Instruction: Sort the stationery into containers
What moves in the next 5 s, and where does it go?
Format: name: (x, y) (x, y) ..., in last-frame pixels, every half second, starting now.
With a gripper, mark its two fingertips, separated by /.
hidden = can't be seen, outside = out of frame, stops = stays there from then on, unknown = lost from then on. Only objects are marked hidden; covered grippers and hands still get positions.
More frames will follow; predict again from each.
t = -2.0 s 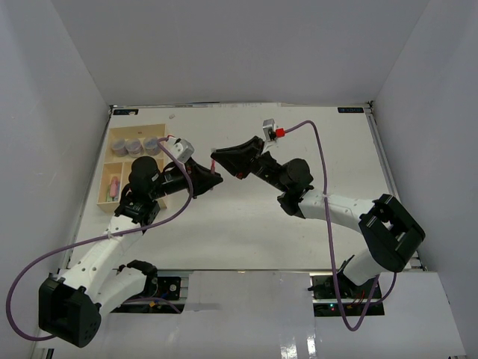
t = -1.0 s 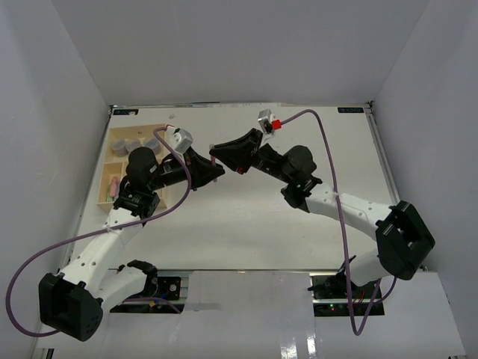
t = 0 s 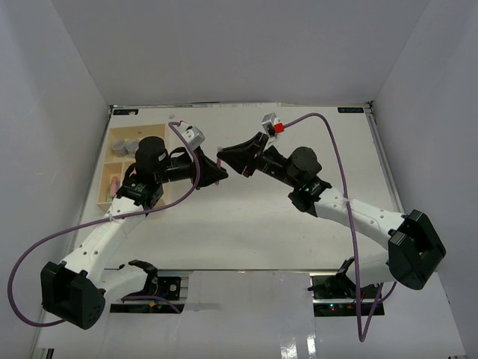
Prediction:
pink highlighter pen: (219, 166) (219, 164) (219, 164) (219, 165) (219, 165) (219, 173) (219, 178) (219, 176) (218, 170) (217, 164) (217, 162)
robot's left gripper: (226, 170)/(227, 172) (227, 168)/(228, 171) (226, 168)/(227, 171) (225, 168)/(227, 170) (226, 169)/(227, 171) (226, 178)/(227, 181) (226, 181)/(227, 183) (226, 180)/(227, 182) (225, 175)/(226, 178) (225, 168)/(226, 170) (225, 166)/(227, 168)
robot's right gripper: (217, 155)/(218, 153) (217, 155)/(218, 153) (217, 156)/(218, 154) (217, 156)/(218, 155) (218, 158)/(219, 156) (218, 165)/(219, 164) (219, 169)/(220, 167) (218, 168)/(219, 165) (220, 173)/(223, 169) (223, 190)/(231, 176) (223, 171)/(235, 152)

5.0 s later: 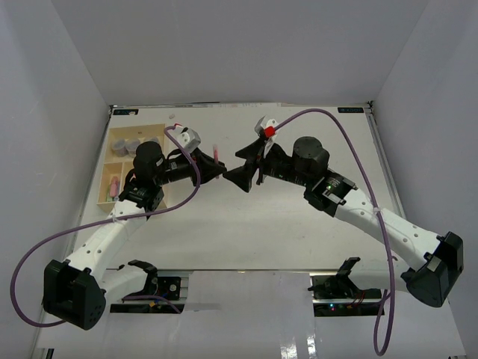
robot's right gripper: (223, 173)/(235, 154) (211, 149)/(224, 133) (208, 147)/(216, 137) (209, 146)/(211, 144) (210, 149)/(211, 147) (210, 150)/(212, 148) (210, 150)/(211, 148) (210, 149)/(212, 147) (211, 150)/(212, 148) (210, 152)/(212, 150) (212, 155)/(213, 153)

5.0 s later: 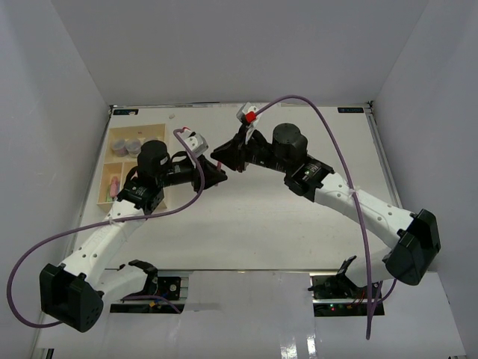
pink highlighter pen: (219, 168) (219, 170) (215, 167) (188, 164) (160, 170) (152, 177) (154, 181) (156, 184) stops
robot's left gripper: (225, 172)/(227, 174) (227, 176)/(228, 178) (223, 171)/(225, 173) (202, 166)/(205, 167) (155, 169)/(158, 169) (150, 183)/(153, 183) (148, 187)/(157, 186) (141, 167)/(157, 165) (109, 154)/(140, 150) (115, 188)/(143, 181) (113, 199)/(141, 192)
robot's right gripper: (212, 156)/(214, 154) (214, 165)/(217, 161) (218, 169)/(228, 159) (247, 179)/(267, 163) (261, 199)/(281, 184) (265, 206)/(285, 189) (265, 207)/(285, 191) (272, 201)/(294, 186) (312, 183)/(339, 175) (328, 190)/(355, 186) (326, 193)/(354, 189)

